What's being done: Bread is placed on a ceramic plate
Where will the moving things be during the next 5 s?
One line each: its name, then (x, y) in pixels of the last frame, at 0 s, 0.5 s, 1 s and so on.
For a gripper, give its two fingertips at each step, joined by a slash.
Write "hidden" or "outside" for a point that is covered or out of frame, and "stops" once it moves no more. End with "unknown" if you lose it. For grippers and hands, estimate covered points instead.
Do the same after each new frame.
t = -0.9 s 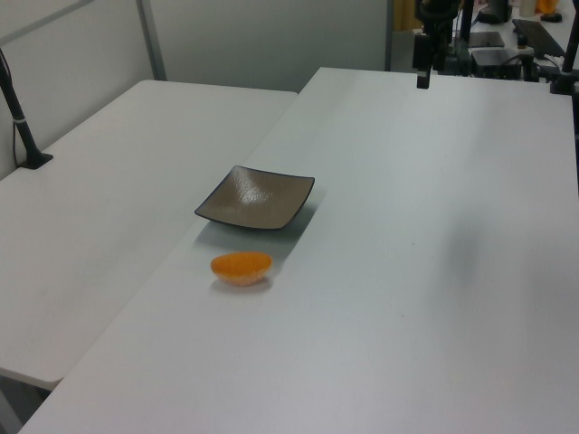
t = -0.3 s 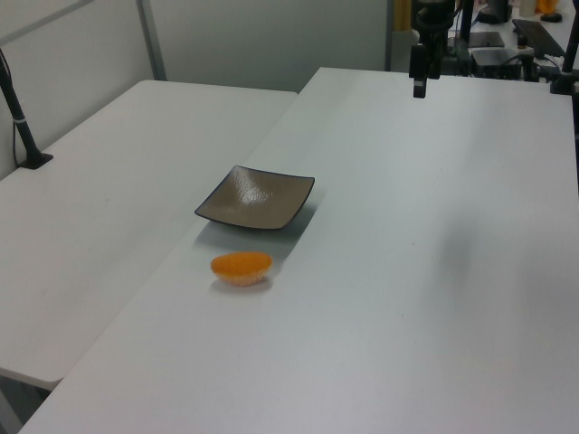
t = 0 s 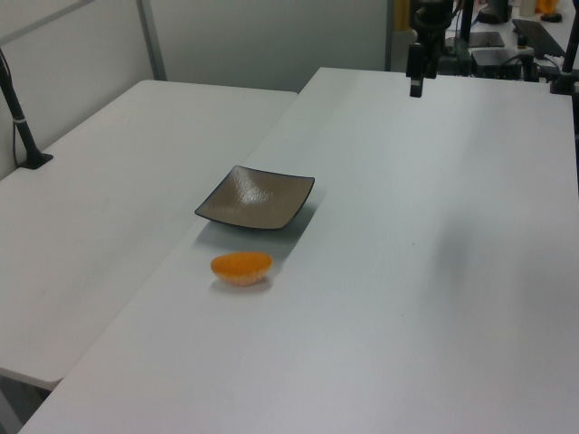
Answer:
orange bread roll: (241, 269) (241, 269) (241, 269) (241, 269) (241, 269) (241, 269) (241, 269) (240, 268) (232, 242) (228, 191) (251, 204)
gripper: (429, 80)/(415, 97) (388, 101)/(377, 119) (337, 153)/(329, 174) (298, 212)/(285, 238) (272, 231)/(258, 258) (260, 239)/(246, 267) (255, 250)/(242, 279) (248, 263)/(242, 277) (241, 248)/(235, 260) (237, 187)/(229, 197) (258, 165)/(239, 183)

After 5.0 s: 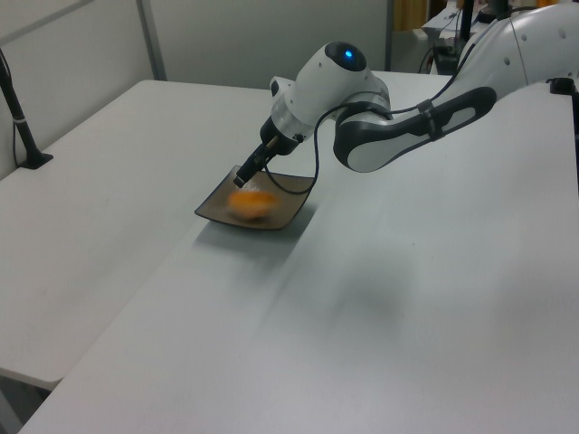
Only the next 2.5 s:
gripper: (257, 166)/(239, 183) (260, 161)/(239, 181) (297, 142)/(275, 163) (359, 126)/(347, 150) (400, 100)/(388, 121) (424, 84)/(411, 101)

